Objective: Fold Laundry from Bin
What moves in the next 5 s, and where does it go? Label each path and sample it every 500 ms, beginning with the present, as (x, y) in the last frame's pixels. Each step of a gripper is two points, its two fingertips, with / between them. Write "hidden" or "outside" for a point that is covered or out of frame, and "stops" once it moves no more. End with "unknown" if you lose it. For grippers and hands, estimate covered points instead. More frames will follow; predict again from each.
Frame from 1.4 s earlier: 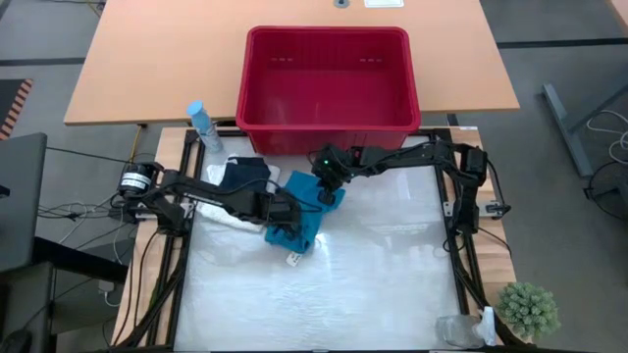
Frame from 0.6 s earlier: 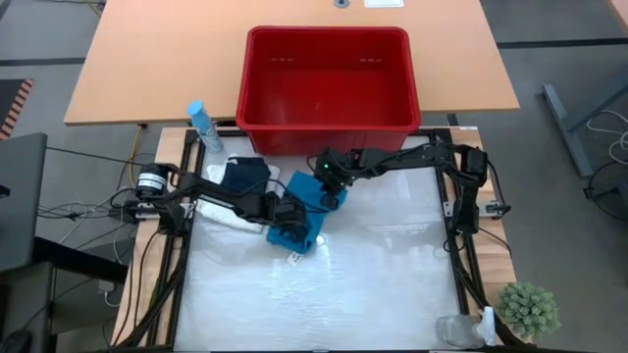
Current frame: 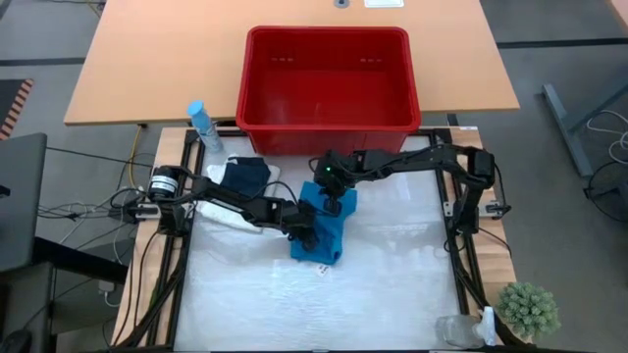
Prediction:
robot's right gripper: (321, 192)/(321, 191) (306, 195)/(306, 194) (310, 183)/(310, 183) (310, 186)/(311, 183) (311, 191)/(313, 183) (325, 191)/(327, 178) (335, 193)/(340, 182) (334, 193)/(339, 182) (336, 196)/(341, 185) (338, 192)/(338, 192) (339, 192)/(339, 192)

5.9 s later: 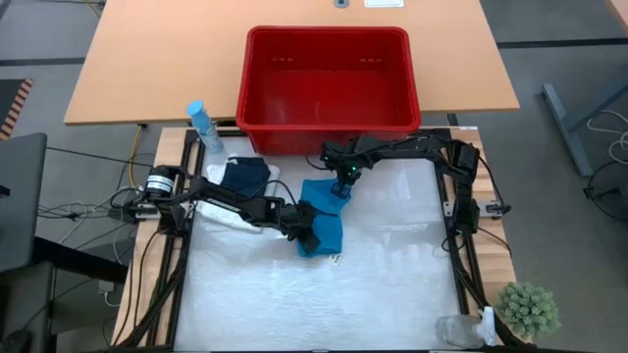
robot's left gripper: (315, 234)/(315, 234) (315, 234)/(315, 234) (316, 234)/(316, 234) (322, 235)/(322, 235) (322, 238)/(322, 238) (320, 242)/(320, 242) (306, 256)/(306, 256) (293, 241)/(293, 241) (294, 251)/(294, 251) (299, 258)/(299, 258) (300, 254)/(300, 254)
robot's right gripper: (345, 181)/(346, 180) (348, 180)/(349, 180) (345, 177)/(348, 173) (347, 192)/(350, 185) (337, 245)/(340, 236) (329, 260)/(334, 246) (328, 255)/(333, 242) (328, 256)/(333, 244) (322, 267)/(325, 253) (322, 258)/(327, 245) (321, 258)/(325, 245)

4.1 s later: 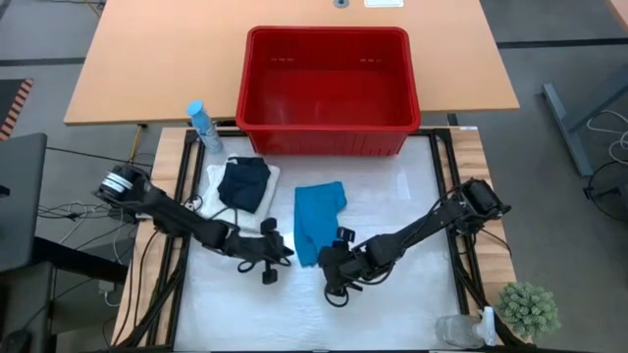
robot's left gripper: (295, 253)/(295, 253) (299, 258)/(299, 258) (301, 254)/(301, 254) (307, 260)/(307, 260) (307, 257)/(307, 257) stops
robot's right gripper: (322, 267)/(325, 253) (322, 258)/(327, 245) (321, 258)/(325, 245) (322, 258)/(325, 245) (322, 262)/(326, 248) (323, 256)/(328, 243) (321, 262)/(325, 248) (324, 256)/(329, 243) (326, 250)/(326, 249) (316, 250)/(316, 250) (309, 256)/(309, 256)

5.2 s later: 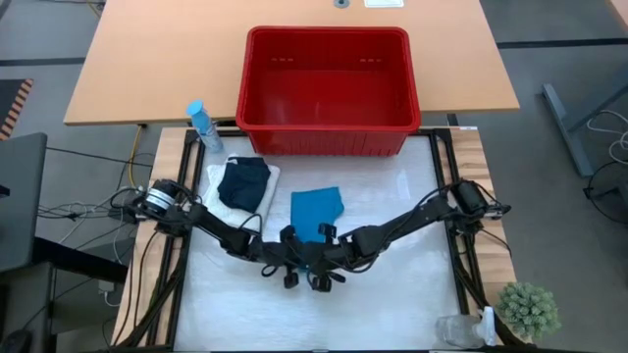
robot's left gripper: (312, 259)/(312, 259) (313, 251)/(313, 251) (296, 261)/(296, 261) (301, 269)/(301, 269) (304, 265)/(304, 265) (306, 265)/(306, 265) (308, 264)/(308, 264) (309, 263)/(309, 263) (309, 264)/(309, 264) (309, 270)/(309, 270) (311, 265)/(311, 265)

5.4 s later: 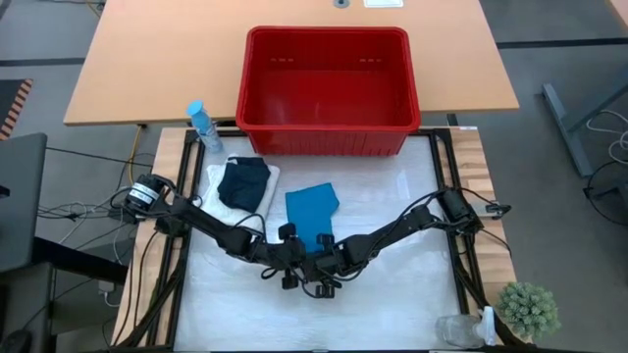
robot's left gripper: (312, 257)/(312, 257) (308, 257)/(308, 257) (299, 250)/(299, 250) (297, 255)/(297, 255) (298, 256)/(298, 256) (299, 247)/(299, 247) (298, 239)/(298, 239) stops
robot's right gripper: (313, 272)/(313, 265) (311, 271)/(312, 263) (315, 269)/(316, 260) (314, 226)/(314, 219) (318, 205)/(318, 199) (330, 211)/(331, 205) (331, 222)/(331, 216) (332, 220)/(331, 213) (333, 256)/(330, 250) (335, 273)/(325, 261) (333, 270)/(322, 258)

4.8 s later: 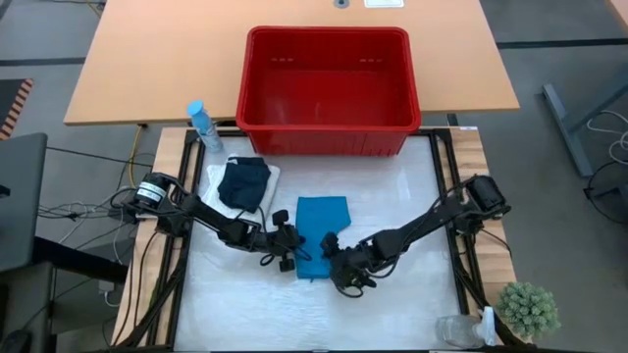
blue garment: (319, 235) (319, 235) (321, 237) (322, 241) (321, 239) (320, 235) (317, 232) (314, 231) (312, 223) (313, 214) (314, 213)
robot's left gripper: (300, 242)/(300, 242) (302, 242)/(302, 242) (303, 245)/(303, 245) (303, 248)/(303, 248) (302, 250)/(302, 250) (302, 253)/(302, 253) (302, 255)/(302, 255) (303, 257)/(303, 257) (300, 256)/(300, 256) (301, 236)/(301, 236) (302, 232)/(302, 232)
robot's right gripper: (333, 269)/(321, 256) (328, 269)/(319, 254) (329, 262)/(328, 260) (327, 270)/(327, 269) (328, 261)/(328, 259) (325, 246)/(325, 245) (325, 237)/(325, 235) (328, 235)/(328, 234) (327, 232)/(327, 230) (320, 225)/(320, 224) (318, 222)/(323, 217)

